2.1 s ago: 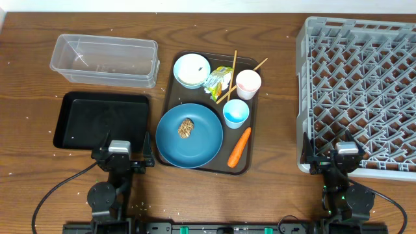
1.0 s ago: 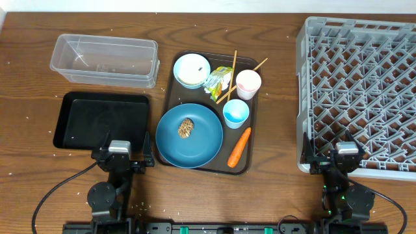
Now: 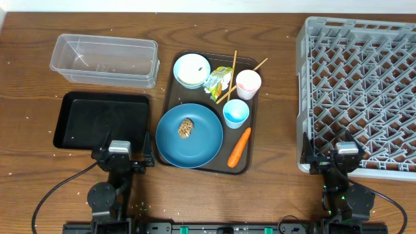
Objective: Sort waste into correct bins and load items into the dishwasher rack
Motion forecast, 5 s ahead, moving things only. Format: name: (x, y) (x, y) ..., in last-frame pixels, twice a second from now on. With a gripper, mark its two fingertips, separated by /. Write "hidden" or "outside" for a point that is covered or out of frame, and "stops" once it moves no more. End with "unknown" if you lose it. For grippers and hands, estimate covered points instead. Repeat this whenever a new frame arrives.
robot's left gripper: (112, 130)/(147, 133) (108, 127)/(145, 130) (95, 89)/(135, 93) (99, 62)/(138, 67) (130, 43)/(167, 53) (173, 66)/(204, 78) (179, 92)/(207, 102) (181, 100)/(209, 111) (184, 112)/(211, 124) (200, 149)/(223, 164) (198, 150)/(211, 159)
robot's right gripper: (306, 133)/(343, 131) (307, 131)/(345, 127) (322, 115)/(368, 111) (326, 81)/(371, 74) (317, 80)/(357, 74) (307, 85)/(343, 80) (306, 88)/(340, 83) (305, 90)/(338, 86) (306, 94)/(338, 90) (305, 101)/(337, 98) (305, 105)/(336, 103)

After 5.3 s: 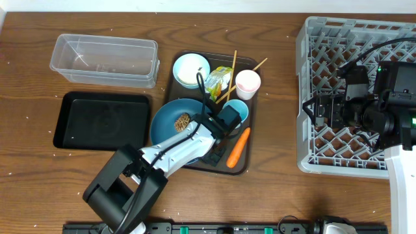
large blue plate: (183, 131) (174, 133) (154, 116) (125, 105) (98, 95) (98, 96) (121, 97) (169, 112) (181, 124) (188, 131) (187, 131)
brown food scrap: (182, 123) (176, 124) hidden (114, 120) (102, 116) (105, 129) (96, 142) hidden hidden (96, 142) hidden
wooden chopstick: (242, 81) (234, 84) stops
robot's left gripper: (202, 154)/(205, 156) (201, 153)/(202, 153) (192, 124)/(193, 125) (147, 96)/(147, 96) (98, 83)/(98, 83) (96, 90)/(96, 90) (132, 88)/(132, 88) (200, 128)/(201, 128) (204, 139)/(209, 143) (198, 132)/(212, 140) (137, 101)/(165, 101)
robot's right gripper: (305, 105)/(336, 103) (306, 105)/(337, 103) (306, 105)/(338, 103) (307, 105)/(339, 103) (307, 104)/(339, 102) (308, 103)/(340, 101) (308, 101)/(340, 99) (308, 101)/(340, 99) (308, 103)/(340, 101) (299, 92)/(327, 88) (223, 103)/(243, 98)

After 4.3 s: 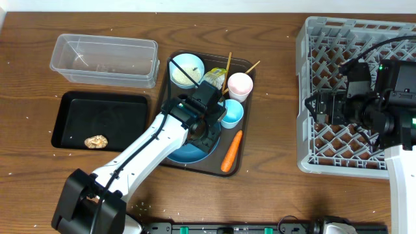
large blue plate: (188, 131) (187, 131) (187, 131) (187, 131) (185, 131) (182, 132) (224, 113) (318, 72) (388, 42) (412, 33) hidden
robot's left gripper: (200, 135)/(213, 144) (159, 102)/(186, 106) (125, 102)/(153, 100) (124, 103)/(152, 100) (124, 103)/(152, 100) (126, 104)/(154, 101) (129, 103)/(156, 101) (126, 102)/(154, 99) (123, 101)/(156, 98) stops
robot's right gripper: (307, 100)/(338, 98) (246, 89)/(268, 83) (208, 124)/(226, 119) (209, 142)/(224, 141) (213, 140)/(219, 140) (213, 139)/(213, 139) (222, 111)/(222, 111) (352, 73)/(352, 73) outside outside outside

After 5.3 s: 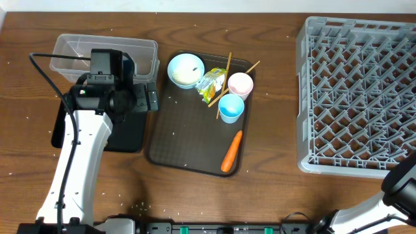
robot's left gripper: (123, 101)/(156, 98) (123, 101)/(156, 98) (123, 101)/(155, 98) (123, 101)/(155, 98) (123, 101)/(156, 98) (123, 101)/(156, 98) (123, 101)/(156, 98) (134, 75)/(165, 73) (208, 64)/(234, 70) (222, 80)/(235, 84) (229, 79)/(229, 79)
robot's right gripper: outside outside outside (384, 17)/outside (300, 31)/(329, 18) (244, 61)/(271, 51) (240, 75)/(259, 70) (292, 60)/(316, 61) (306, 74)/(330, 76) (307, 78)/(330, 80) (307, 81)/(330, 83)

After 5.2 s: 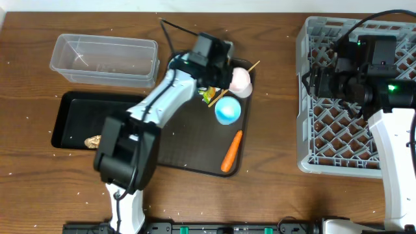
pink cup: (240, 83) (231, 69) (227, 65) (228, 66) (226, 64) (250, 56) (281, 61) (323, 50) (328, 87) (326, 112) (327, 111)
robot's left gripper: (229, 74)/(230, 75) (212, 55)/(212, 55) (218, 59)/(218, 59) (221, 61)/(221, 61) (222, 61)/(223, 62) (222, 61)/(224, 62) (215, 62)/(221, 62) (191, 74)/(201, 73) (186, 78)/(196, 77) stops
robot's right gripper: (303, 77)/(326, 79) (274, 60)/(289, 51) (247, 74)/(254, 62) (228, 79)/(235, 67) (229, 77)/(235, 67) (252, 66)/(259, 59) (284, 66)/(291, 65) (323, 54)/(338, 58) (333, 97)/(350, 103) (319, 116)/(336, 120) (322, 117)/(339, 120)

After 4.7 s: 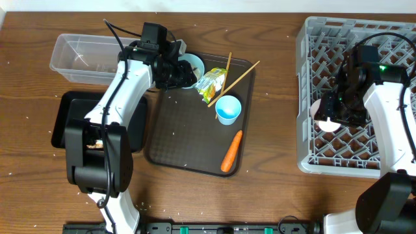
light blue cup: (228, 110) (228, 110) (228, 110) (228, 110) (225, 109) (228, 104) (226, 73) (226, 71) (226, 68) (249, 63) (276, 60)
robot's left gripper: (185, 81)/(196, 80) (185, 81)/(196, 80) (185, 82)/(197, 81) (212, 96)/(228, 103) (213, 102)/(218, 104) (220, 96)/(220, 97) (218, 70)/(218, 70) (220, 67)/(220, 67) (220, 66)/(220, 67) (220, 66)/(221, 68) (214, 69)/(218, 70)
robot's right gripper: (320, 119)/(337, 123) (321, 108)/(341, 113) (312, 86)/(344, 94) (313, 81)/(346, 91) (314, 84)/(344, 93) (298, 80)/(321, 83) (246, 75)/(252, 66) (229, 81)/(231, 68) (223, 80)/(225, 70) (250, 68)/(254, 62) (290, 68)/(299, 70)

